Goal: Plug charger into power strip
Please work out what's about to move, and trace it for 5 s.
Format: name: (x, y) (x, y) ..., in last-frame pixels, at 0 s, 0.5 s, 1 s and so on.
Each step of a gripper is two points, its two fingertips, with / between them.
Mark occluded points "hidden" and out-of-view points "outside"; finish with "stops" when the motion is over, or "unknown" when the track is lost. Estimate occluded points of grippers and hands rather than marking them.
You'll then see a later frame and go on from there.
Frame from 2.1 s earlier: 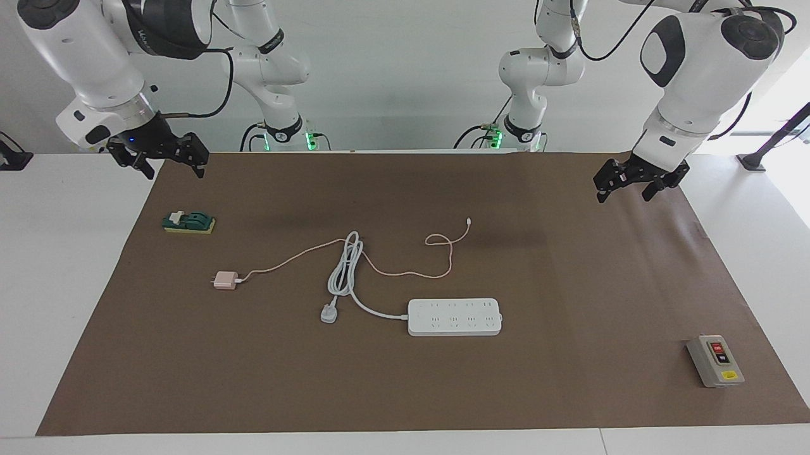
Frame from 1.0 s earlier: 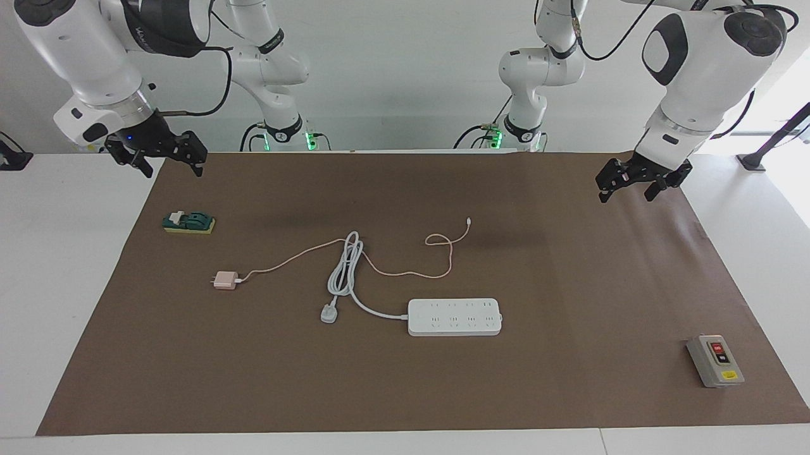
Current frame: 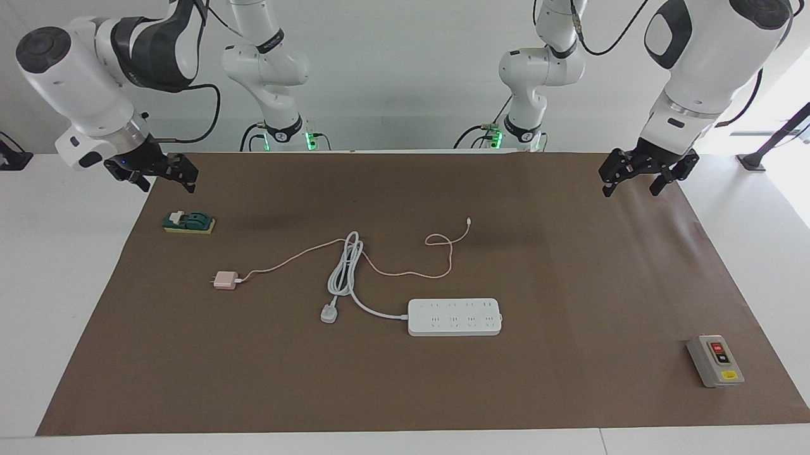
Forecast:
pink charger with cable: (225, 281) (225, 281) (225, 281) (225, 281) (225, 281) (225, 281) (226, 279) (228, 277) (267, 269) (334, 256) (382, 254)
robot's left gripper: (610, 192)/(654, 190) (581, 204)/(625, 205) (544, 205)/(581, 212) (507, 208)/(532, 221) (496, 236)/(500, 254) (482, 245)/(481, 264) (460, 250)/(457, 267) (459, 262)/(456, 278) (457, 263)/(455, 278) (447, 263)/(445, 278) (448, 257)/(445, 274)
robot's right gripper: (148, 188)/(190, 189) (181, 216)/(207, 231) (206, 243)/(213, 267) (218, 259)/(216, 287) (221, 262)/(217, 291) (225, 264)/(222, 292) (226, 266)/(223, 291) (228, 273)/(226, 288) (256, 271)/(257, 286) (328, 253)/(331, 270) (399, 249)/(404, 265)

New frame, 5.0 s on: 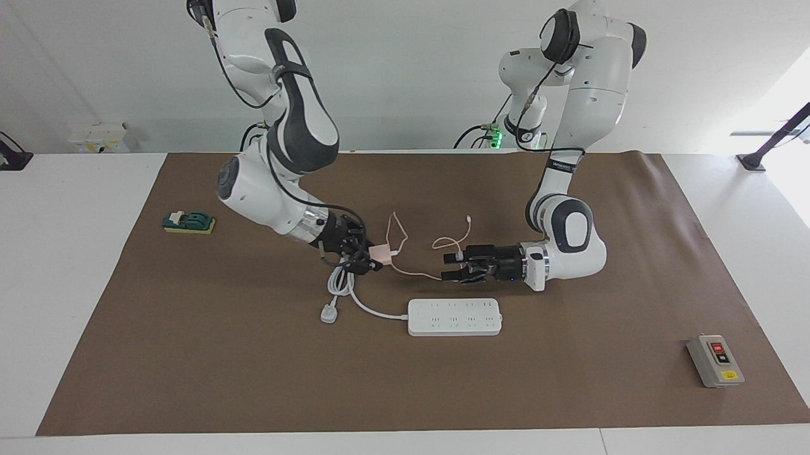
pink charger with cable: (380, 254) (420, 254) (431, 263) (434, 265) (434, 265) (434, 265) (434, 265) (434, 265) (434, 265) (434, 265) (446, 265)
robot's left gripper: (448, 258)/(444, 275) (465, 254)/(458, 273) (465, 254)/(460, 276) (459, 256)/(456, 274) (446, 251)/(445, 269) (440, 250)/(440, 268) (438, 255)/(437, 272) (439, 258)/(438, 275) (438, 260)/(437, 276) (437, 266)/(436, 273) (441, 267)/(440, 273)
robot's right gripper: (396, 249)/(401, 265) (416, 252)/(422, 268) (427, 260)/(430, 277) stops

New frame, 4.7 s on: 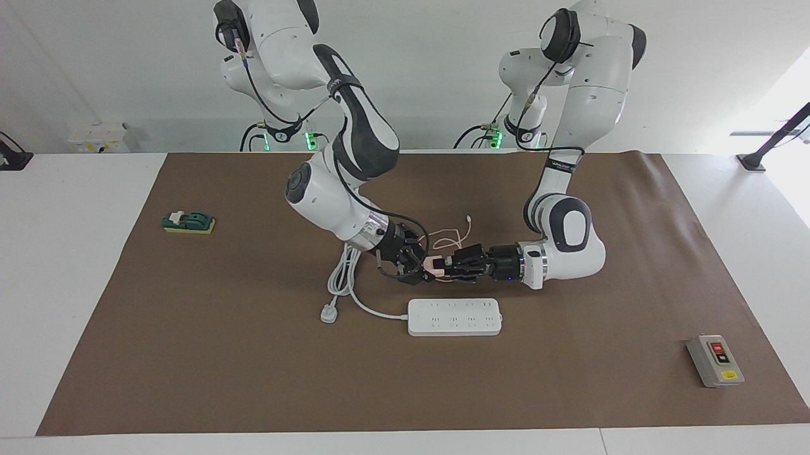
pink charger with cable: (434, 265) (454, 265) (477, 264) (542, 251) (590, 249) (607, 246) (586, 252) (548, 267) (509, 286) (492, 287) (488, 289)
robot's left gripper: (438, 266)/(437, 272) (450, 269)/(449, 276) (489, 262)/(493, 266) (541, 250)/(548, 251) (589, 251)/(598, 251) (608, 247)/(616, 242) (603, 249)/(608, 241) (549, 278)/(549, 266) (515, 295)/(512, 283) (495, 292)/(493, 279) (491, 295)/(490, 283)
robot's right gripper: (429, 261)/(432, 279) (423, 256)/(426, 287) (389, 263)/(388, 298) (340, 252)/(340, 288) (288, 236)/(296, 268) (242, 225)/(263, 248) (204, 216)/(240, 224) (175, 199)/(218, 199) (158, 173)/(205, 171) stops

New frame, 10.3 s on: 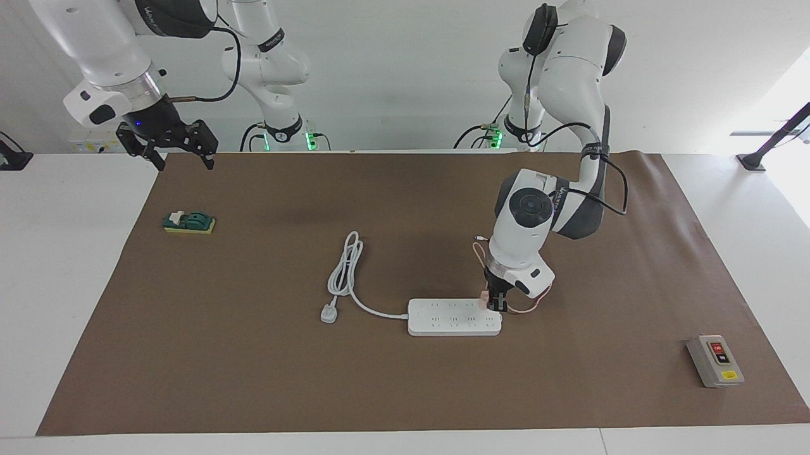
robot's left gripper: (493, 307)/(492, 295) (495, 309)/(494, 296) (535, 324)/(528, 289) (587, 307)/(591, 273) (638, 278)/(659, 254) (647, 245)/(678, 230) (626, 224)/(661, 210) (643, 220)/(677, 204) (660, 216)/(693, 199) (653, 196)/(691, 183) (631, 187)/(669, 178)

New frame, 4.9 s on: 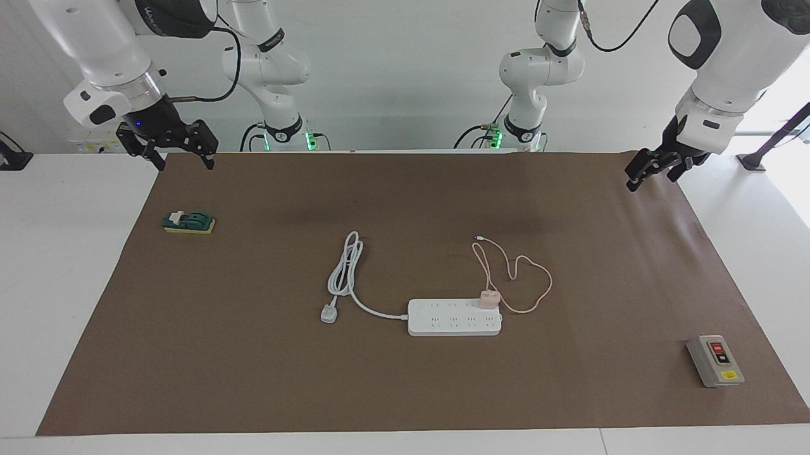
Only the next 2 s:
robot's left gripper: (635, 187)/(672, 177) (622, 188)/(659, 181) (622, 188)/(659, 181) (612, 188)/(651, 184) (610, 186)/(651, 185)

